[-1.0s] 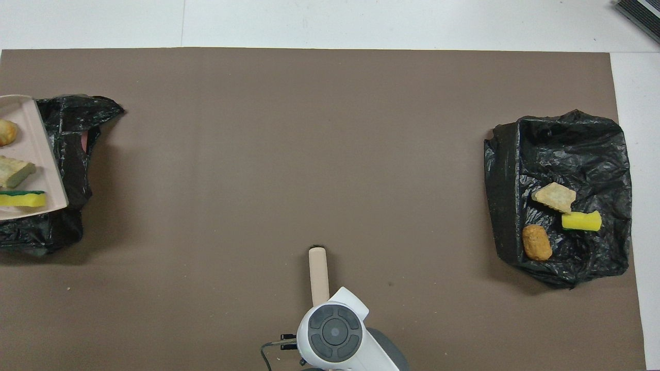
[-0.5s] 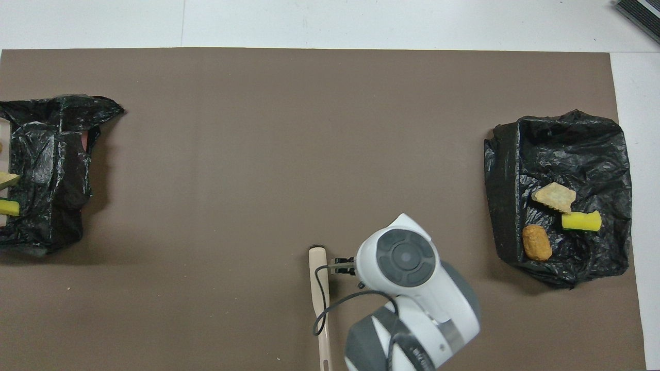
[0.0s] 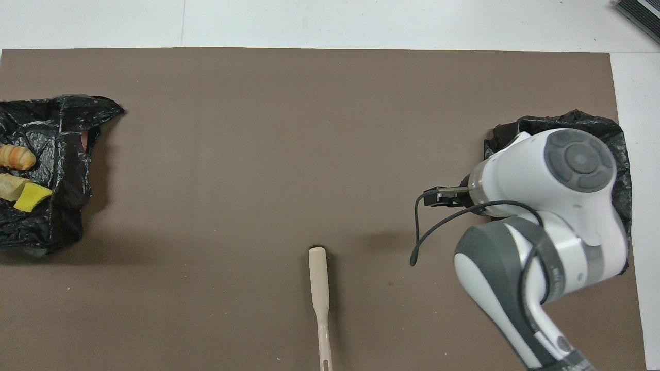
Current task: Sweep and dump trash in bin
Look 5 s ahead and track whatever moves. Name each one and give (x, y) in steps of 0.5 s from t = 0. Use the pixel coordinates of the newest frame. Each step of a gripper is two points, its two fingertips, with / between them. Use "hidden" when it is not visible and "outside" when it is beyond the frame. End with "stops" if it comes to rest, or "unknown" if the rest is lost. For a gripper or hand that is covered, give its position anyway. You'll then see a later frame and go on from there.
beige dustpan: hidden hidden (20, 152) (88, 127) (206, 118) (281, 124) (310, 127) stops
robot's left gripper: outside outside outside (90, 172)/(77, 161) (226, 179)/(212, 174) (293, 177)/(279, 177) (313, 177)/(300, 177) (321, 174)/(302, 175) (311, 161)/(271, 163) (190, 154)/(139, 153) (73, 180)/(9, 173)
robot's right gripper: (477, 201)/(433, 201) (582, 181)/(532, 181) (658, 195)/(599, 199) (655, 197)/(595, 201) (654, 196)/(595, 202) (653, 195)/(594, 202) (653, 197)/(594, 203) (652, 197)/(594, 204) (652, 197)/(594, 203) (652, 191)/(594, 197) (653, 191)/(594, 197)

